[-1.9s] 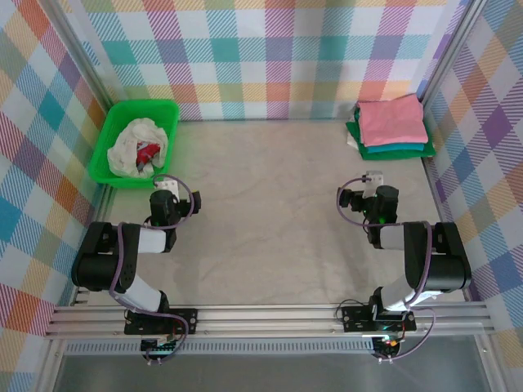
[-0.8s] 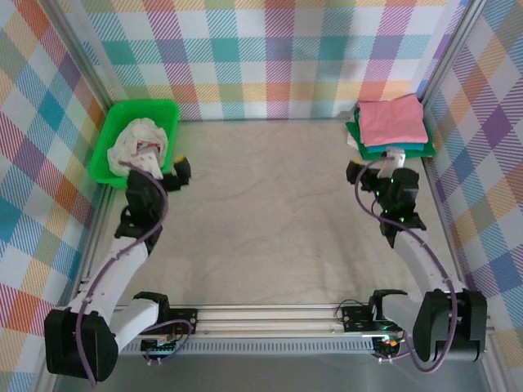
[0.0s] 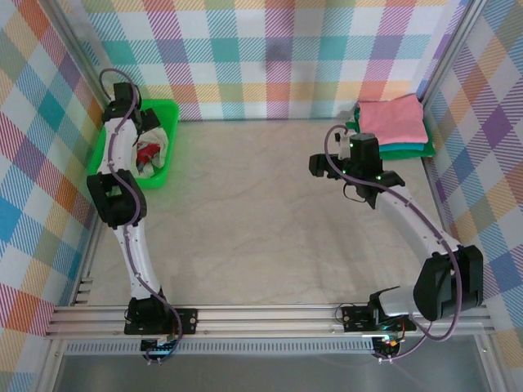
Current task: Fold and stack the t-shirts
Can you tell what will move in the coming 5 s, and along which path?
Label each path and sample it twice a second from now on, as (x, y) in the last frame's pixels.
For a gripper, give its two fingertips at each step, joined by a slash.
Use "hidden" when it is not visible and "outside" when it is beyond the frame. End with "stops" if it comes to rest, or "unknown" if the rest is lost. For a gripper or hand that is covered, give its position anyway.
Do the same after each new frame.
white t-shirt with red print: (138, 148) (135, 120) (132, 92) (128, 64) (208, 117) (288, 171) (287, 180) (285, 190) (284, 199) (283, 184) (297, 185)
robot's left gripper: (123, 135)/(148, 123) (133, 153)/(151, 143) (140, 139)/(140, 139) (118, 43)/(118, 42) (236, 71)/(237, 71) (248, 185)/(273, 188) (240, 221)/(260, 221) (241, 205)/(242, 205) (190, 179)/(190, 179) (191, 172)/(191, 172) (189, 176)/(189, 176)
robot's right gripper: (313, 160)/(338, 160) (313, 164)/(338, 163) (312, 157)/(337, 156) (313, 151)/(338, 151) (328, 140)/(357, 143) (335, 160)/(362, 166) (316, 149)/(336, 154) (318, 168)/(318, 168) (346, 165)/(346, 165) (344, 147)/(344, 147) (363, 134)/(363, 134)

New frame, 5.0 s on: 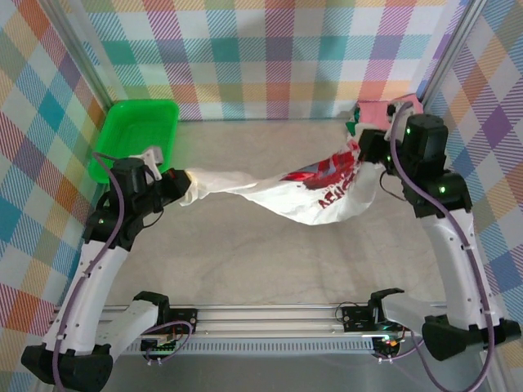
white t-shirt with red print: (297, 185) (286, 201) (283, 206) (282, 207) (278, 202) (276, 172) (276, 149) (270, 182) (266, 210) (268, 219) (268, 219)
robot's left gripper: (189, 176)/(189, 176) (196, 211)/(197, 211) (191, 216)/(191, 216) (188, 223)/(188, 223) (176, 206)/(177, 206) (143, 118)/(143, 117) (157, 31)/(158, 31) (147, 67)/(147, 67) (187, 250)/(191, 248) (191, 194)/(197, 192) (194, 188)/(203, 184)
robot's right gripper: (362, 133)/(363, 133) (318, 154)/(332, 156) (346, 202)/(362, 209) (344, 218)/(345, 219) (353, 191)/(353, 191) (380, 108)/(380, 109) (374, 26)/(375, 26) (370, 71)/(370, 72) (344, 210)/(351, 216) (352, 179)/(360, 184) (338, 188)/(350, 195)

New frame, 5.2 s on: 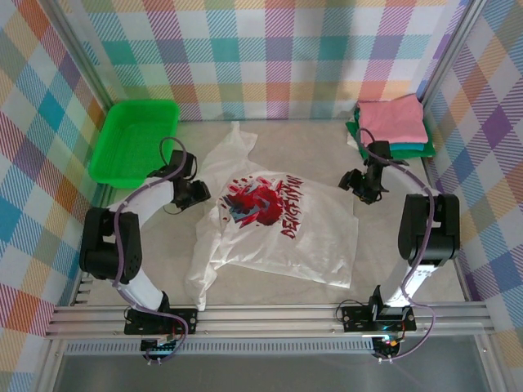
white t-shirt with red print: (268, 219) (268, 219) (272, 212) (273, 209) (271, 208) (267, 204) (267, 205) (266, 207) (270, 203) (274, 199) (276, 197)
robot's left gripper: (192, 201)/(204, 196) (205, 203)/(205, 203) (183, 203)/(183, 203) (181, 205)/(181, 205) (175, 205)/(176, 205) (172, 207)/(172, 207) (174, 212)/(174, 212) (174, 211)/(174, 211) (174, 210)/(174, 210) (171, 188)/(181, 180) (211, 131)/(228, 129)
robot's right gripper: (343, 188)/(357, 196) (342, 190)/(344, 191) (354, 158)/(355, 159) (361, 155)/(362, 155) (359, 136)/(360, 136) (354, 145)/(366, 150) (359, 166)/(369, 174) (337, 161)/(347, 168) (337, 160)/(337, 160) (348, 118)/(348, 119) (348, 151)/(348, 151)

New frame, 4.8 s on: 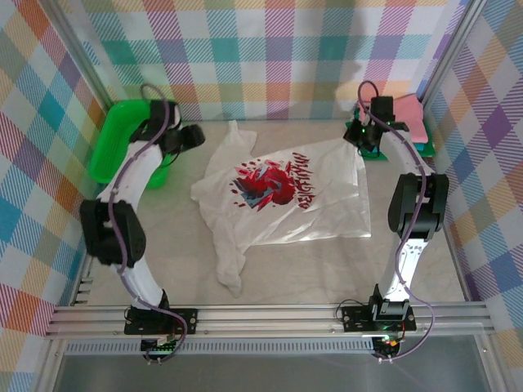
white t-shirt with red print: (276, 197) (276, 197) (276, 197) (267, 191) (258, 185) (258, 185) (258, 185) (257, 183) (256, 182) (259, 196) (263, 209)
robot's left gripper: (184, 144)/(200, 138) (218, 148)/(239, 147) (226, 151)/(227, 151) (198, 142)/(198, 141) (198, 122)/(210, 116) (214, 162)/(231, 159) (208, 248)/(226, 243) (212, 242)/(212, 242) (183, 224)/(183, 224) (179, 240)/(184, 237) (200, 217)/(207, 214)
robot's right gripper: (349, 136)/(349, 137) (350, 143)/(350, 144) (348, 145)/(348, 145) (351, 144)/(351, 145) (340, 116)/(348, 122) (345, 187)/(355, 195) (345, 201)/(358, 210) (346, 200)/(349, 202) (358, 192)/(359, 192) (357, 220)/(361, 225) (351, 197)/(360, 204)

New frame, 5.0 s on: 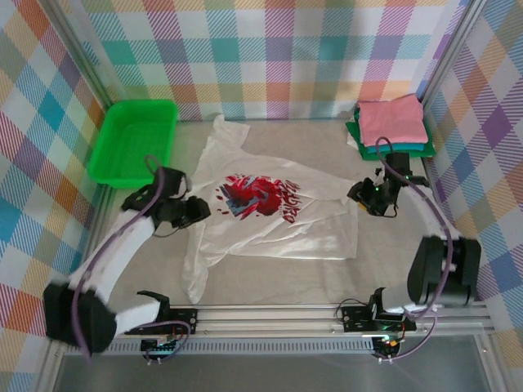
robot's left gripper: (201, 217)/(208, 214) (225, 213)/(232, 212) (223, 213)/(229, 212) (220, 215)/(227, 214) (220, 217)/(226, 216) (220, 218)/(226, 217) (220, 219)/(226, 218) (220, 219)/(226, 218) (220, 220)/(226, 219) (210, 218)/(217, 217) (204, 219)/(211, 217)
robot's right gripper: (351, 196)/(359, 204) (345, 179)/(351, 184) (343, 183)/(350, 189) (345, 201)/(351, 207) (341, 203)/(347, 208) (341, 204)/(348, 210) (342, 203)/(350, 209) (339, 205)/(345, 210) (341, 208)/(341, 208) (356, 206)/(356, 207) (364, 216)/(364, 216)

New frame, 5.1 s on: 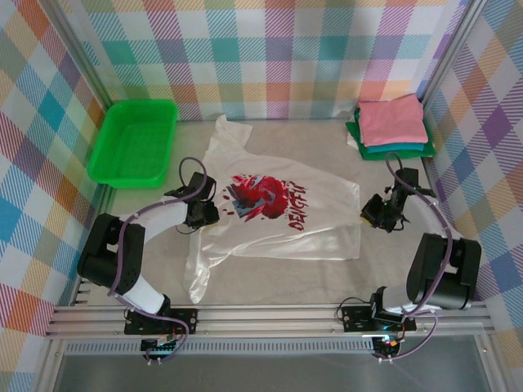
white t-shirt with red print: (266, 209) (265, 209) (265, 209) (265, 209) (266, 207) (269, 203) (273, 200) (275, 198) (272, 200) (269, 202) (268, 203)
robot's left gripper: (204, 219)/(211, 217) (210, 192)/(218, 190) (212, 198)/(220, 196) (213, 198)/(221, 196) (209, 202)/(217, 200) (193, 200)/(201, 197) (186, 179)/(196, 176) (189, 195)/(204, 190) (200, 257)/(218, 252) (198, 262)/(198, 262) (176, 284)/(187, 275)
robot's right gripper: (363, 218)/(364, 218) (357, 194)/(364, 199) (350, 186)/(356, 190) (351, 187)/(351, 187) (353, 169)/(353, 169) (357, 140)/(357, 141) (356, 129)/(364, 133) (342, 167)/(354, 173) (327, 206)/(339, 211) (322, 195)/(334, 200) (321, 197)/(334, 202)

